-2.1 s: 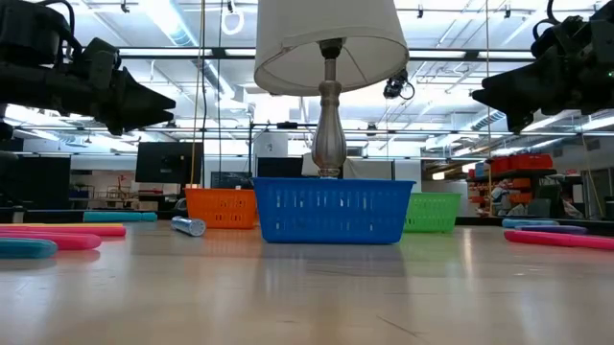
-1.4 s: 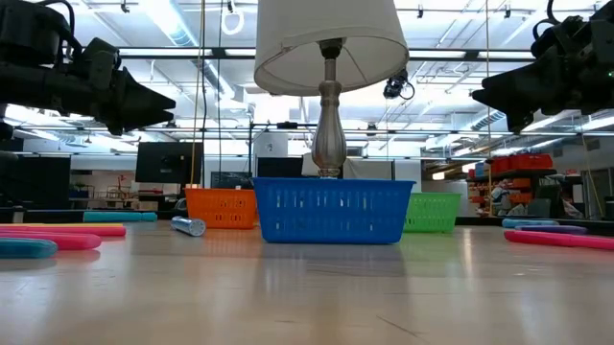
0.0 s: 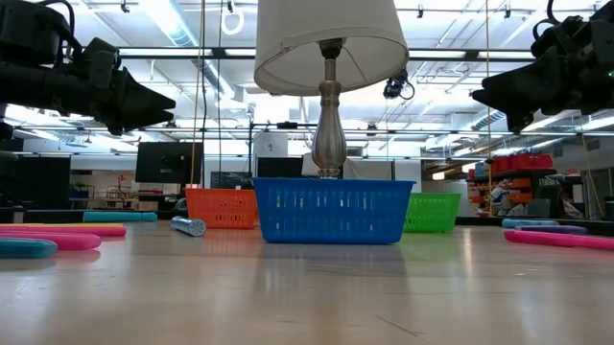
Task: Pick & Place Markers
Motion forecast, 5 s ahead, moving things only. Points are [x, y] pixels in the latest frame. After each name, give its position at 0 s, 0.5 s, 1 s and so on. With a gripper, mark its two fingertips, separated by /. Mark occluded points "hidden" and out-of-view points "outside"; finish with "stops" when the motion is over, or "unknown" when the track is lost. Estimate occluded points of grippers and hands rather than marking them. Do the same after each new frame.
robot's right gripper: [482, 86]/[474, 96] [482, 81]/[474, 89] [474, 78]/[469, 88] [470, 68]/[472, 77] [473, 57]/[481, 68] [479, 37]/[489, 48] [524, 1]/[534, 14] outside outside [584, 17]/[591, 26] [605, 85]/[612, 90]

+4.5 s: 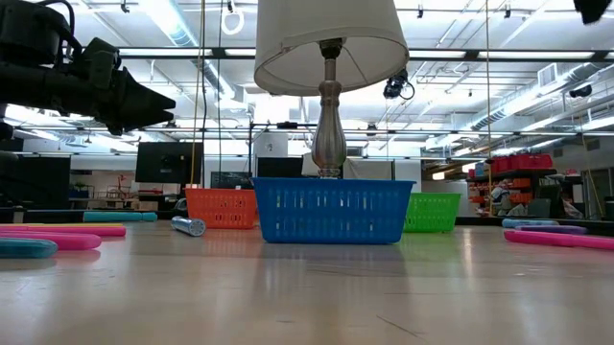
pink marker: [579, 241] [579, 241] [579, 241] [579, 241] [579, 241] [576, 237] [570, 232] [571, 190] [578, 170] [586, 155] [585, 142]
robot's right gripper: [584, 17]/[591, 26] [605, 85]/[612, 90] outside outside [609, 250]/outside [596, 253]/[598, 252] [602, 240]/[602, 240] [601, 192]/[601, 192] [610, 154]/[611, 154] outside outside

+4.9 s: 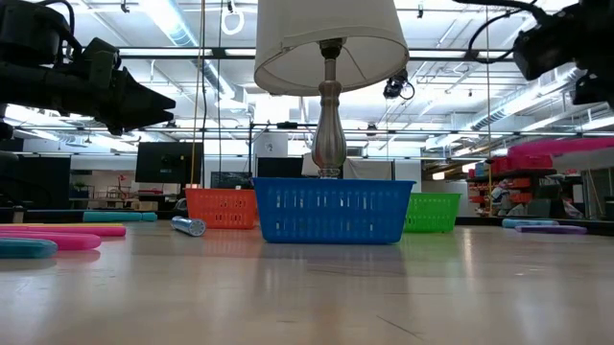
pink marker: [593, 144] [551, 134] [510, 125] [468, 115] [398, 116] [367, 131] [346, 150] [325, 169] [327, 211] [328, 228] [328, 228]
robot's right gripper: outside outside [567, 134]/[566, 134] [496, 120]/[496, 120] [425, 120]/[425, 120] [370, 135]/[370, 135] [364, 163]/[364, 163] [354, 171]/[353, 171] [354, 171]/[352, 170] [354, 172]/[351, 169] [345, 139]/[350, 142]

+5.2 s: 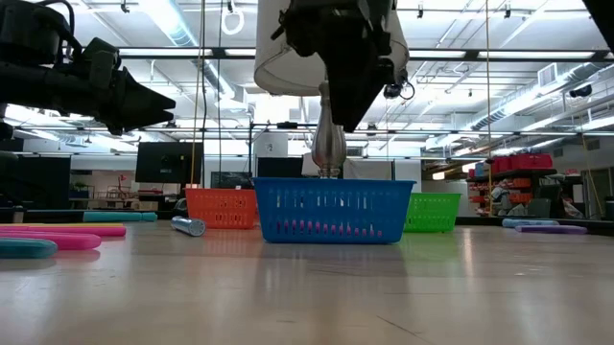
robot's right gripper: [344, 124]/[352, 129] [379, 122]/[386, 130] [531, 114]/[520, 125] outside outside outside outside outside outside outside outside

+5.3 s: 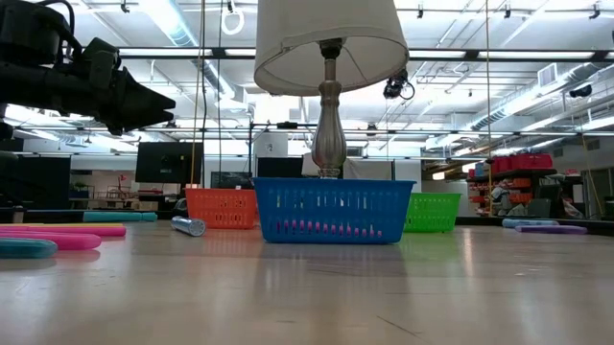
yellow marker: hidden hidden [585, 62] [469, 91] [380, 126] [339, 153] [331, 172] [332, 204] [332, 230] stops
robot's right gripper: outside outside outside [489, 94]/[488, 95] [387, 125]/[388, 126] [356, 157]/[356, 157] [345, 168]/[345, 168] [352, 192]/[353, 192] [345, 193]/[351, 192] [334, 192]/[342, 192] [337, 158]/[345, 162]

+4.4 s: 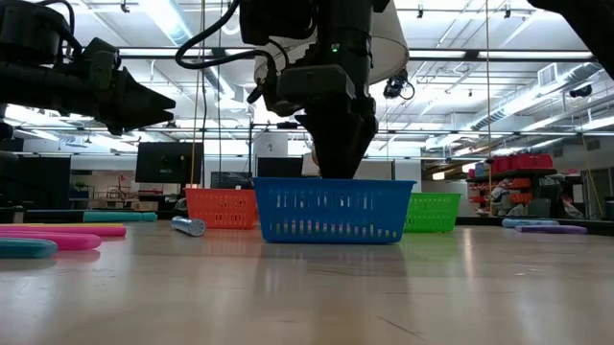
robot's right gripper: [335, 192]/[343, 192] [338, 171]/[346, 173] [340, 115]/[349, 125] [367, 122]/[373, 132] [440, 129]/[442, 140] [536, 146]/[540, 154] [561, 151]/[587, 158] outside outside outside outside

